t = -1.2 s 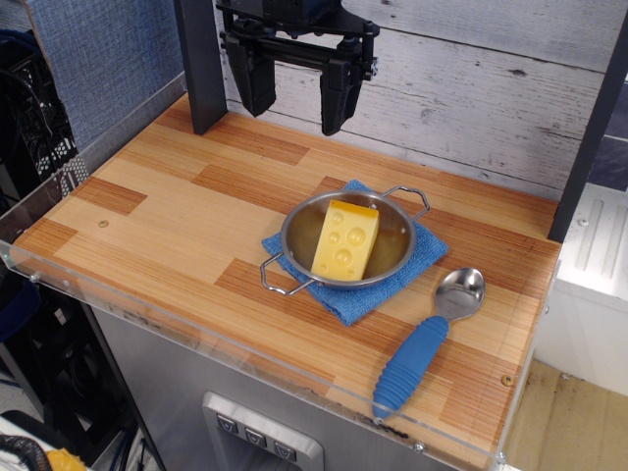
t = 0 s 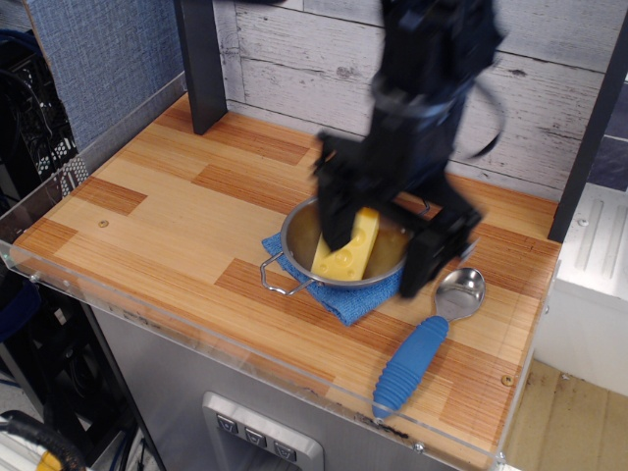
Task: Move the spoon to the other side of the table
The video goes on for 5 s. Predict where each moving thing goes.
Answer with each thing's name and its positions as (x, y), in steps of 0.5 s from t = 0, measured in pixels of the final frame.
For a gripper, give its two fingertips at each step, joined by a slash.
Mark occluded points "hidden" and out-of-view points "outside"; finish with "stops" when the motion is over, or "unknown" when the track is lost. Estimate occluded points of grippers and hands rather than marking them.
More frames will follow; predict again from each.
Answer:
blue-handled metal spoon: (429, 342) (429, 342) (433, 341) (447, 339) (439, 298) (327, 169) (209, 135) (152, 144) (122, 168) (102, 191) (102, 194)
black robot gripper: (336, 246)/(409, 295) (332, 318)/(410, 363) (351, 362)/(425, 402) (399, 362)/(457, 395) (396, 315)/(437, 342) (289, 183)/(330, 204) (175, 147)/(210, 164) (118, 155)/(149, 171) (88, 180)/(117, 195) (68, 207)/(97, 220) (67, 212)/(97, 224)

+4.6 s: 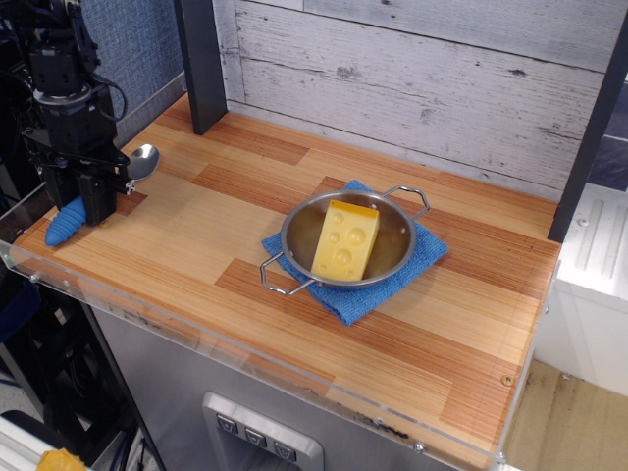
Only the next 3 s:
blue-handled metal spoon: (101, 194) (102, 193) (118, 210) (126, 218) stops
black robot gripper: (67, 212)/(96, 224) (68, 212)/(97, 224) (74, 212)/(121, 228) (47, 156)/(111, 176) (93, 124)/(157, 144) (162, 106)/(224, 127) (204, 96)/(264, 117)

